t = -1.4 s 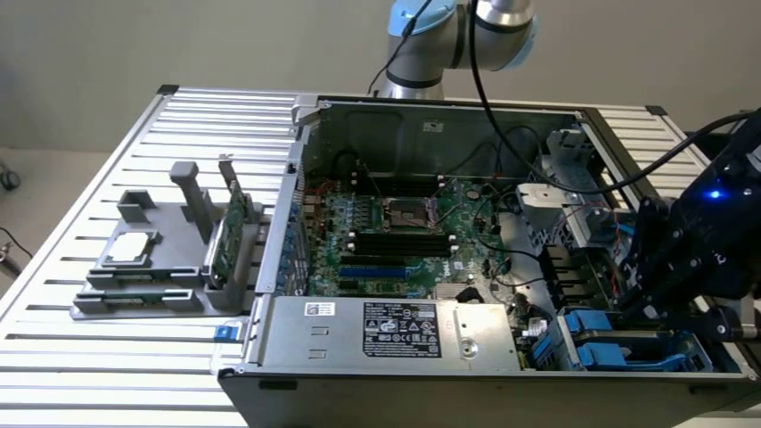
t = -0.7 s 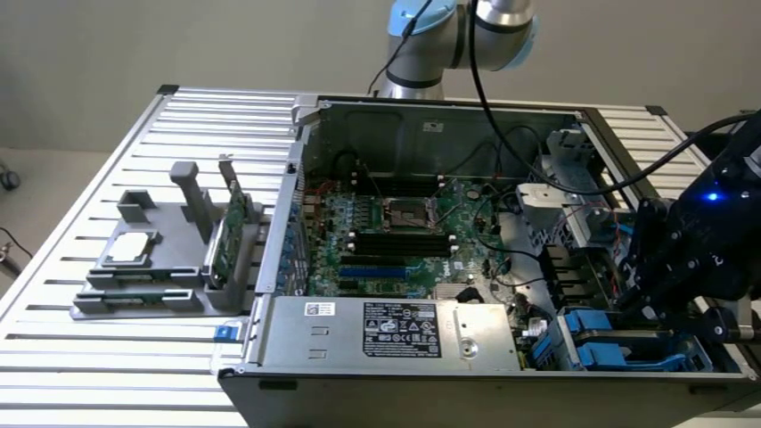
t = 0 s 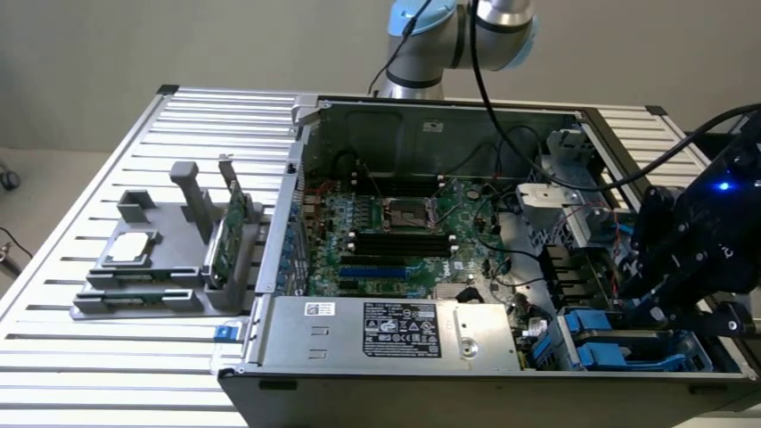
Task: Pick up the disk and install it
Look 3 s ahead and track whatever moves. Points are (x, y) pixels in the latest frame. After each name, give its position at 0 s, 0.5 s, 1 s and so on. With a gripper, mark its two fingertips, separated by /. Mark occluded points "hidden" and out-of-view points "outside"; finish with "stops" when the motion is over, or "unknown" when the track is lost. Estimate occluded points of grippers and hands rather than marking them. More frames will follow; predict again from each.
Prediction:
gripper: (636, 325)/(626, 303) (629, 323)/(620, 302) (614, 322)/(606, 302) (600, 310)/(599, 310) stops

